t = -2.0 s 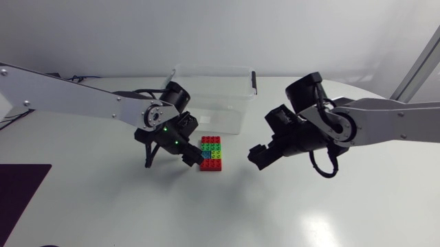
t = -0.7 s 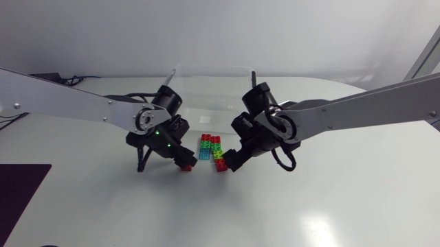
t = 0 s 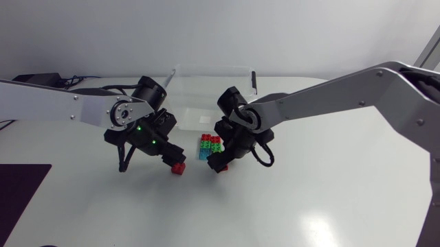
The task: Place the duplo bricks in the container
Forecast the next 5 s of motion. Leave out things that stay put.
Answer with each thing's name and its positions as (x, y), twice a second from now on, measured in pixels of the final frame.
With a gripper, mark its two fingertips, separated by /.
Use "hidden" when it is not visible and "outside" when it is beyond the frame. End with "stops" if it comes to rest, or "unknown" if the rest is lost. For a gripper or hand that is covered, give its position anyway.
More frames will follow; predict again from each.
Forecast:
red duplo brick: (178, 168) (178, 169) (179, 169) (180, 165) (186, 146) (193, 126) (195, 115) (195, 115) (195, 115) hidden hidden
red duplo brick: (222, 166) (225, 137) (227, 108) (230, 87) (231, 97) (231, 106) (232, 112) hidden hidden hidden (232, 112)
lime duplo brick: hidden hidden hidden (219, 156) (219, 156) (219, 156) (219, 156) (219, 156) (223, 144) (231, 115) (239, 86)
robot's left gripper: (164, 158)/(179, 166) (164, 163)/(180, 172) (176, 172)/(189, 181) (177, 159)/(184, 164) (171, 99)/(180, 102) (192, 81)/(200, 83) (169, 70)/(191, 74) (144, 102)/(169, 108) (150, 129)/(174, 138) (185, 156)/(207, 167) (193, 157)/(211, 164)
robot's right gripper: (214, 170)/(234, 158) (215, 170)/(224, 165) (225, 131)/(233, 128) (227, 78)/(236, 76) (227, 82)/(237, 81) (232, 91)/(251, 87) (215, 148)/(232, 139) (212, 156)/(228, 149) (215, 159)/(225, 155) (234, 127)/(243, 125) (241, 100)/(250, 99)

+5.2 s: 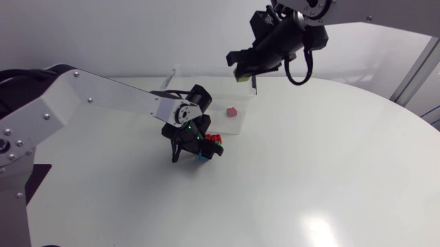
lime duplo brick: (242, 75) (234, 76) (225, 94) (219, 113) (219, 113) hidden hidden hidden (219, 113) stops
blue duplo brick: (203, 156) hidden hidden hidden (189, 111) (184, 117) (184, 117) (184, 117) hidden hidden hidden
green duplo brick: (216, 146) (216, 147) (216, 147) (216, 147) (216, 147) (216, 147) (219, 148) (225, 132) (228, 89) (228, 75) (226, 87)
robot's left gripper: (197, 157)/(210, 162) (187, 156)/(195, 160) (168, 77)/(179, 79) (185, 66)/(195, 68) (168, 68)/(191, 71) (134, 69)/(164, 72) (116, 88)/(147, 96) (151, 126)/(176, 140) (182, 153)/(205, 162) (190, 148)/(212, 155) (197, 149)/(208, 152)
robot's right gripper: (237, 77)/(247, 76) (229, 79)/(237, 79) (225, 81)/(241, 79) (218, 112)/(238, 105) (213, 151)/(230, 142) (209, 149)/(226, 142) (212, 149)/(223, 144) (224, 132)/(233, 129) (226, 92)/(236, 89) (225, 78)/(235, 76) (228, 76)/(241, 75)

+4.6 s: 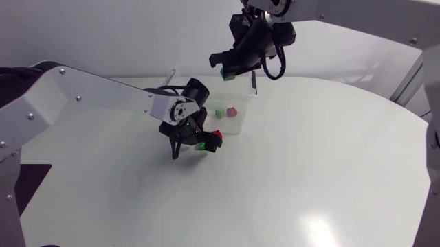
green duplo brick: (228, 73) (226, 90) (224, 107) (222, 123) (222, 123) (222, 123) (222, 123) (222, 123) (222, 123) (222, 123) hidden
green duplo brick: (203, 145) (205, 145) (206, 145) (207, 145) (205, 146) (193, 133) (179, 110) hidden hidden (199, 106) (201, 108)
robot's left gripper: (192, 147)/(212, 153) (198, 149)/(208, 152) (196, 149)/(208, 152) (201, 146)/(216, 150) (200, 148)/(210, 150) (185, 155)/(194, 156) (160, 96)/(170, 96) (174, 64)/(183, 64) (185, 73)/(194, 74) (177, 75)/(198, 76) (155, 66)/(181, 65)
robot's right gripper: (226, 76)/(235, 75) (226, 78)/(243, 77) (232, 88)/(255, 84) (237, 93)/(261, 88) (249, 96)/(274, 92) (247, 123)/(272, 115) (229, 155)/(251, 145) (215, 148)/(235, 139) (213, 142)/(234, 134) stops

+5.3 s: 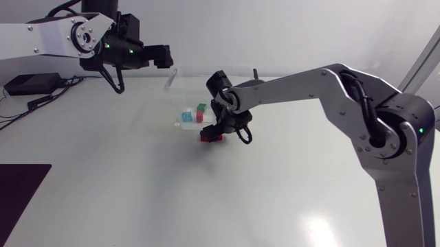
red duplo brick: (217, 137) (217, 137) (217, 137) (217, 137) (217, 136) (217, 136) (217, 139) (222, 118) (227, 74) (236, 102) (239, 104)
robot's left gripper: (149, 68)/(175, 67) (146, 64)/(172, 62) (144, 63)/(170, 62) (142, 63)/(168, 63) (142, 65)/(168, 64) (142, 66)/(168, 65) (139, 66)/(165, 66) (148, 94)/(172, 99) (164, 130)/(186, 141) (181, 143)/(204, 151) (190, 139)/(213, 143)
robot's right gripper: (214, 139)/(232, 132) (210, 143)/(222, 138) (210, 145)/(224, 138) (208, 142)/(225, 135) (211, 140)/(229, 133) (212, 139)/(225, 133) (214, 141)/(221, 138) (218, 116)/(227, 113) (222, 74)/(232, 72) (225, 82)/(245, 79) (236, 82)/(263, 78)

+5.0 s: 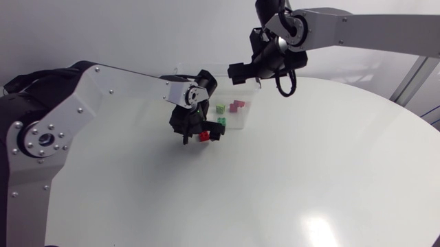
red duplo brick: hidden hidden hidden hidden hidden hidden hidden hidden (199, 112) (199, 112) (210, 119)
red duplo brick: (203, 136) (203, 136) (203, 136) (202, 136) (202, 135) hidden hidden hidden (188, 81) (196, 75) (195, 103)
robot's left gripper: (190, 139)/(213, 143) (196, 136)/(213, 138) (192, 139)/(205, 140) (195, 142)/(207, 142) (193, 143)/(209, 143) (185, 141)/(202, 148) (196, 133)/(207, 147) (201, 139)/(204, 144) (186, 85)/(191, 90) (193, 76)/(199, 79) (177, 52)/(197, 60)
robot's right gripper: (236, 82)/(263, 78) (248, 87)/(275, 82) (250, 89)/(278, 85) (254, 89)/(282, 84) (256, 92)/(284, 87) (257, 94)/(285, 89) (256, 93)/(285, 87) (258, 90)/(287, 83) (260, 92)/(289, 86) (264, 90)/(294, 84) (267, 87)/(298, 80)

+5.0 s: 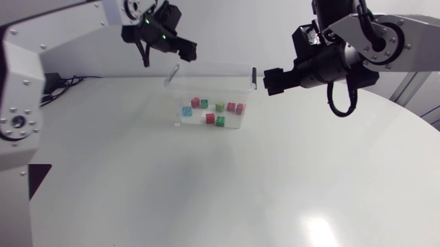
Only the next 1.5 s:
robot's left gripper: (177, 52)/(197, 60) (83, 16)/(122, 26) (25, 73)/(71, 80) outside/(52, 99)
robot's right gripper: (267, 87)/(298, 80) (305, 88)/(341, 82) (347, 114)/(389, 109) (372, 128)/(419, 125)

